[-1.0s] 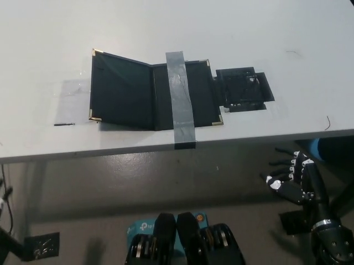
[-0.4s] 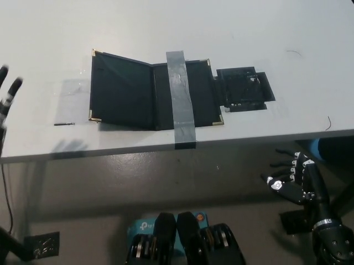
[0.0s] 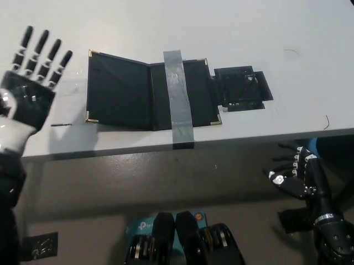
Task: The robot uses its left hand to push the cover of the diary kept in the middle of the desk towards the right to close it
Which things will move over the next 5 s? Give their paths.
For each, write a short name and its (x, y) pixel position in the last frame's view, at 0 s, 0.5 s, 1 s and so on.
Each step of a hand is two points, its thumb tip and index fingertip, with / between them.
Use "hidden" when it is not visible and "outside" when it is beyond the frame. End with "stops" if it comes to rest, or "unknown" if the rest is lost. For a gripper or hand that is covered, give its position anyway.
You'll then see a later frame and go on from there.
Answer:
black USC diary: (152, 93) (152, 93) (153, 93) (153, 93) (153, 93) (160, 89) (179, 92) (186, 93) stops
left robot hand: (0, 58)/(30, 27) (0, 75)/(27, 53) outside (6, 90)/(55, 87) (37, 102)/(81, 99) (85, 82)/(118, 90) (171, 89)/(185, 84) (226, 106)/(218, 91) (230, 137)/(217, 109) (172, 156)/(162, 124) (56, 164)/(56, 140)
right robot hand: (263, 170)/(278, 145) (263, 169)/(278, 144) (267, 168)/(282, 143) (266, 168)/(283, 142) (265, 168)/(283, 141) (268, 167)/(284, 140) (265, 169)/(281, 143) (265, 170)/(280, 145) (265, 173)/(279, 149) (265, 176)/(280, 150) (267, 176)/(282, 151)

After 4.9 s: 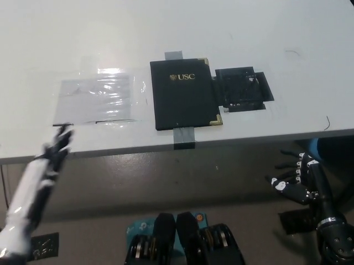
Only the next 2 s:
left robot hand: (67, 151)/(69, 125) (13, 216)/(5, 199) (9, 210)/(2, 199) stops
right robot hand: (266, 177)/(281, 151) (269, 173)/(284, 148) (270, 172)/(285, 146) (269, 171)/(285, 145) (269, 171)/(286, 143)

